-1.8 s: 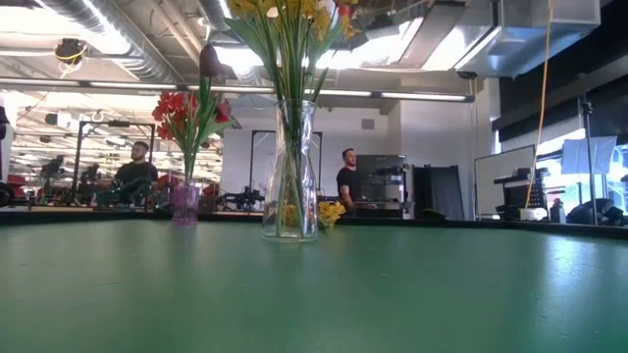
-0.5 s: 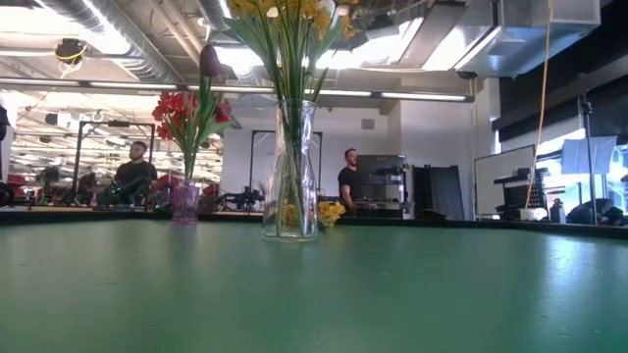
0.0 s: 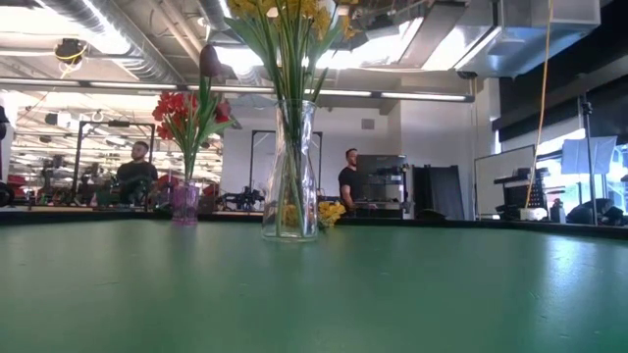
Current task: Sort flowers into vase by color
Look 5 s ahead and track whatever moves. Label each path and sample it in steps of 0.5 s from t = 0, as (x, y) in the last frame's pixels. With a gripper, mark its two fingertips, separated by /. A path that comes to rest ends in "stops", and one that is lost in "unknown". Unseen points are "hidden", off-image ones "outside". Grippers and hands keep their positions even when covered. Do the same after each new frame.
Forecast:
red flower sprig: hidden hidden (189, 22) (189, 42) (186, 75) (188, 90) (190, 101) (199, 78) (201, 83) (203, 110) (198, 117)
robot's left gripper: outside outside (198, 12)/(198, 12) (188, 68)/(188, 68) (192, 105)/(192, 105) (196, 119)/(196, 119) (194, 131)/(194, 131) (201, 109)/(201, 109) (204, 111)/(204, 111) (209, 136)/(209, 136) (204, 156)/(208, 156)
robot's right gripper: outside outside outside (395, 12)/(398, 32) (384, 28)/(388, 47) (379, 31)/(384, 50) (379, 30)/(383, 49) (379, 30)/(383, 49) (377, 34)/(381, 53) (374, 40)/(378, 59) (374, 40)/(378, 58)

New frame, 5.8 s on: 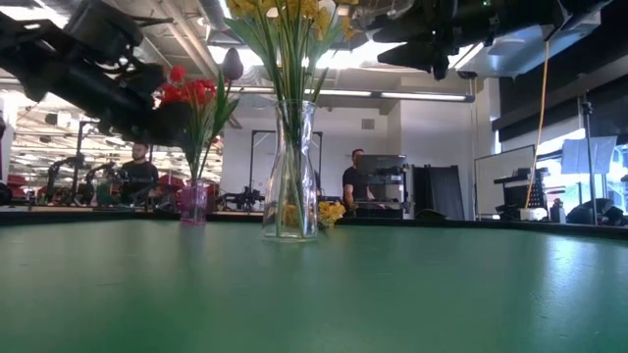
yellow flower sprig: (314, 214) (314, 214) (314, 214) (313, 214) (333, 189) (349, 69) (361, 14) hidden hidden hidden (294, 37)
robot's left gripper: (176, 142)/(193, 143) (192, 121)/(200, 103) (194, 75)/(196, 51) (190, 83)/(192, 60) (190, 83)/(192, 60) (190, 81)/(192, 58) (190, 80)/(192, 57) (190, 70)/(191, 45) stops
robot's right gripper: (374, 41)/(379, 60) (378, 129)/(392, 141) (328, 182)/(346, 189) (319, 227)/(337, 230) (347, 212)/(349, 212) (374, 92)/(374, 92) outside outside outside (313, 5)/(313, 6) (299, 16)/(299, 17)

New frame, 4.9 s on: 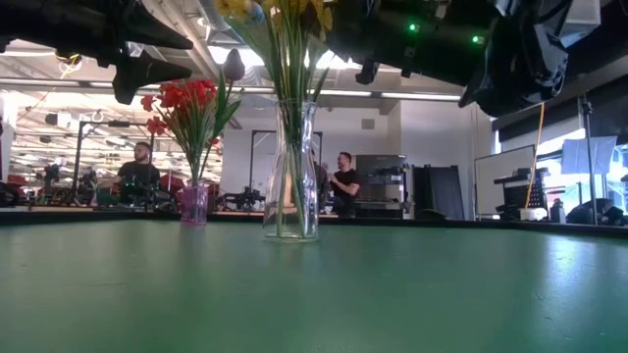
yellow flower sprig: (294, 34) (300, 47) (307, 59) (312, 71) (314, 80) stops
tall clear glass vase: (291, 174) (295, 174) (300, 174) stops
robot's left gripper: (190, 71)/(190, 46) (190, 72)/(190, 47) (189, 75)/(190, 50) (189, 75)/(190, 51) (190, 72)/(191, 50) (181, 20)/outside (147, 23)/(145, 17) (153, 30)/(153, 29) (152, 28)/(152, 28) (144, 23)/(144, 23) (155, 66)/(155, 66)
robot's right gripper: (300, 15)/(300, 16) (292, 60)/(292, 61) (292, 73)/(294, 77) (328, 53)/(332, 65) (382, 86)/(383, 94) (427, 46)/(430, 55) (472, 48)/(470, 61) (491, 14)/(491, 21) outside (512, 50)/(512, 50) (507, 69)/(507, 69)

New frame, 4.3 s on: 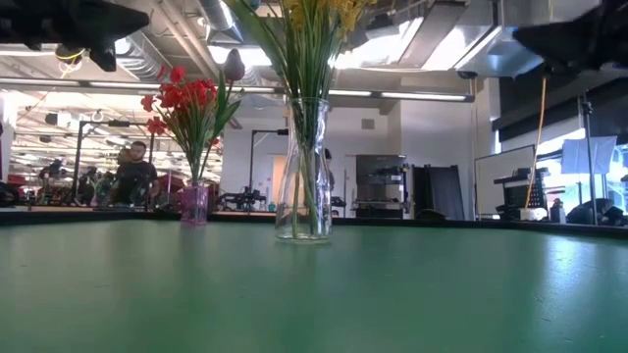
robot's left gripper: (146, 19)/(146, 19) (155, 59)/(155, 59) (158, 73)/(158, 73) stops
robot's right gripper: (516, 29)/(516, 29) (511, 61)/(511, 61) (506, 75)/(506, 75) stops

